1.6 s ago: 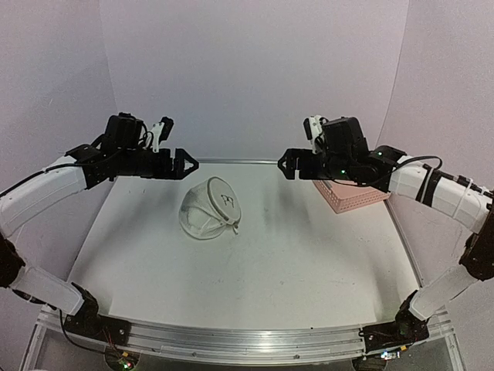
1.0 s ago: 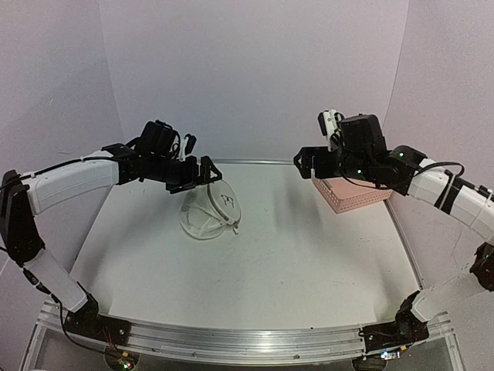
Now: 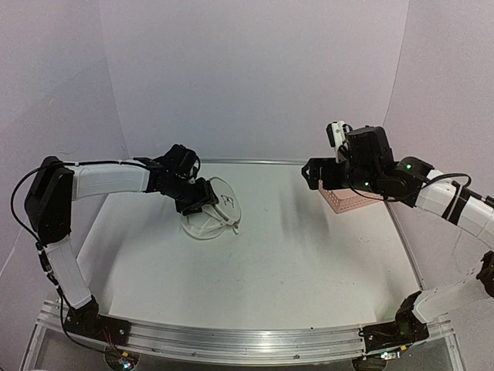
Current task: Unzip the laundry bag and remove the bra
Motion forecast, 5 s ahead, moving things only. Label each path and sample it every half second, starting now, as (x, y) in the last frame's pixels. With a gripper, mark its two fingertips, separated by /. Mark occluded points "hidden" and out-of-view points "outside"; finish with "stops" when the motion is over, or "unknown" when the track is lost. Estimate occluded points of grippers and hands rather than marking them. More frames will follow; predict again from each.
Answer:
white mesh laundry bag: (210, 208) (211, 208) (212, 207) (213, 207) (239, 210) (247, 222) (256, 222) (261, 224) (267, 226) (260, 235) (252, 238)
robot's left gripper: (202, 210)/(218, 202) (208, 199)/(223, 191) (213, 203)/(221, 199) (219, 201)/(220, 201) (237, 199)/(237, 198) (240, 211)/(240, 211) (246, 210)/(246, 210) (244, 213)/(245, 211) (239, 224)/(243, 216) (239, 228)/(241, 223) (237, 223)/(237, 223)
robot's right gripper: (303, 171)/(334, 170) (304, 172)/(335, 171) (306, 174)/(336, 174) (305, 175)/(335, 175) (287, 192)/(314, 193) (287, 211)/(304, 220) (285, 208)/(292, 218) (285, 212)/(286, 212) (286, 213)/(286, 214) (281, 220)/(281, 221) (279, 223)/(279, 223)

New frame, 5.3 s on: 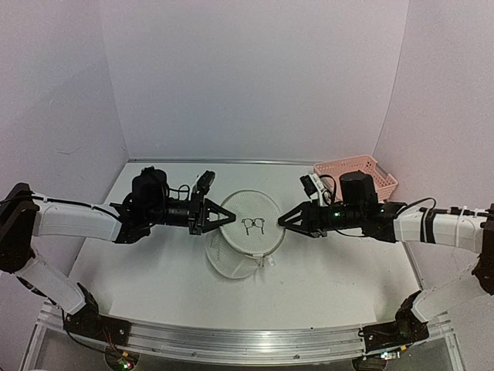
white mesh laundry bag: (245, 234) (230, 224) (224, 228) (224, 227) (225, 227) (225, 227) (228, 231) (239, 235) (251, 237) (249, 238) (244, 238)
robot's left gripper: (234, 217)/(234, 217) (222, 205)/(222, 204) (217, 208)/(217, 207) (216, 207)/(216, 206) (216, 207)/(216, 206) (216, 207)/(216, 207) (218, 212)/(219, 211) (226, 218)/(227, 218) (244, 214)/(245, 213) (226, 211)/(232, 202) (203, 214)/(214, 204)
robot's right gripper: (279, 222)/(285, 226) (270, 232)/(280, 234) (247, 239)/(259, 237) (248, 245)/(259, 243) (250, 243)/(255, 242) (252, 242)/(253, 242) (262, 245)/(263, 245) (277, 246)/(278, 246) (275, 257)/(276, 257) (273, 254)/(274, 254) (248, 250)/(249, 249)

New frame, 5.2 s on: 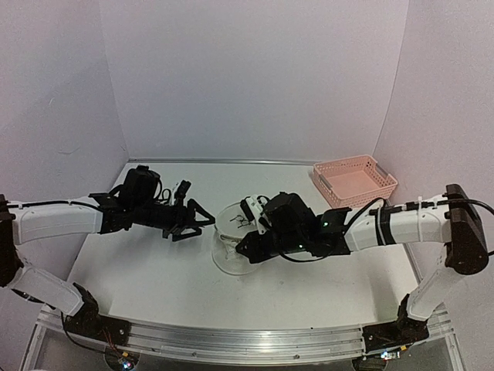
white mesh laundry bag: (242, 238) (242, 239) (242, 239) (242, 239) (245, 234) (246, 232) (243, 230) (235, 230) stops
robot's left gripper: (201, 230)/(214, 220) (206, 239)/(218, 226) (223, 238)/(231, 230) (229, 234)/(230, 234) (236, 224)/(237, 224) (241, 222)/(242, 221) (232, 213)/(235, 211) (198, 195)/(214, 191) (187, 209)/(203, 201) (200, 231)/(214, 220) (210, 236)/(219, 229)
robot's right gripper: (238, 250)/(239, 249) (231, 255)/(232, 254) (231, 256)/(232, 256) (237, 263)/(238, 262) (262, 261)/(263, 261) (281, 248)/(282, 248) (263, 260)/(264, 259) (231, 252)/(232, 252) (215, 247)/(216, 246) (215, 249)/(216, 249) (216, 252)/(217, 251)

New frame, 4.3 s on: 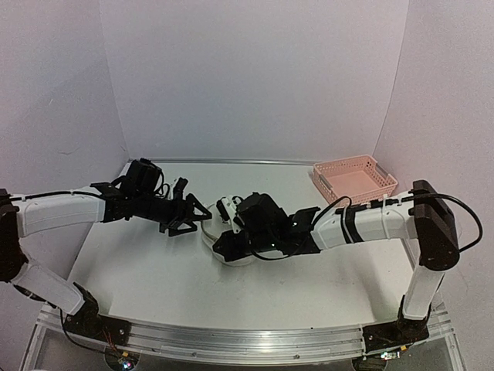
white mesh laundry bag: (232, 231) (234, 233) (236, 234) (238, 234) (238, 230) (238, 226) (229, 224) stops
robot's left gripper: (197, 227)/(211, 216) (208, 235)/(219, 226) (216, 234)/(217, 234) (219, 232)/(219, 231) (222, 224)/(223, 223) (224, 205)/(226, 204) (195, 196)/(211, 191) (182, 216)/(197, 207) (199, 230)/(211, 218) (204, 234)/(216, 221) (207, 235)/(213, 228)
robot's right gripper: (215, 249)/(216, 249) (215, 250)/(216, 250) (224, 258)/(225, 258) (246, 261)/(247, 260) (267, 247)/(267, 247) (252, 254)/(253, 254) (224, 247)/(225, 247) (217, 242)/(218, 242) (215, 242)/(216, 242) (215, 242)/(216, 242) (222, 251)/(223, 251)

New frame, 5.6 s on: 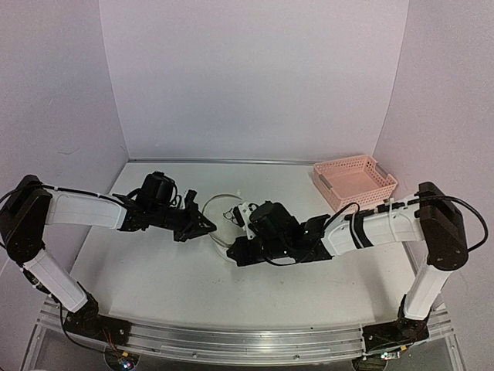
robot's left gripper: (214, 228)/(215, 228) (217, 229)/(217, 229) (219, 222)/(219, 222) (212, 203)/(221, 201) (185, 192)/(202, 187) (198, 225)/(213, 217) (206, 233)/(221, 226) (213, 234)/(221, 230) (220, 230)/(221, 230) (223, 226)/(223, 226) (225, 222)/(226, 222)
robot's right gripper: (229, 254)/(230, 254) (253, 256)/(254, 255) (265, 248)/(266, 248) (247, 261)/(247, 261) (226, 255)/(227, 255) (221, 251)/(222, 251) (222, 251)/(223, 251) (222, 253)/(223, 252) (227, 255)/(228, 255) (244, 257)/(245, 257) (264, 251)/(265, 250)

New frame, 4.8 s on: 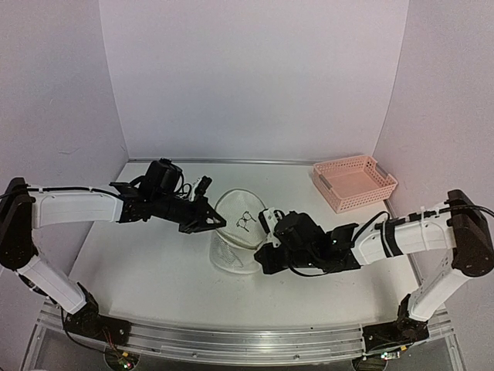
robot's left gripper: (224, 224)/(224, 223) (226, 220)/(227, 219) (225, 220)/(226, 219) (222, 231)/(222, 230) (225, 237)/(232, 231) (210, 224)/(220, 216) (181, 213)/(195, 206) (178, 215)/(193, 209) (182, 216)/(197, 211) (183, 217)/(198, 212) (184, 219)/(200, 214)
robot's right gripper: (257, 256)/(258, 256) (268, 244)/(269, 244) (267, 248)/(278, 245) (262, 238)/(276, 235) (251, 226)/(266, 225) (230, 223)/(246, 221) (216, 232)/(231, 228) (226, 244)/(238, 240) (233, 248)/(243, 244) (232, 254)/(245, 245) (235, 256)/(246, 245)

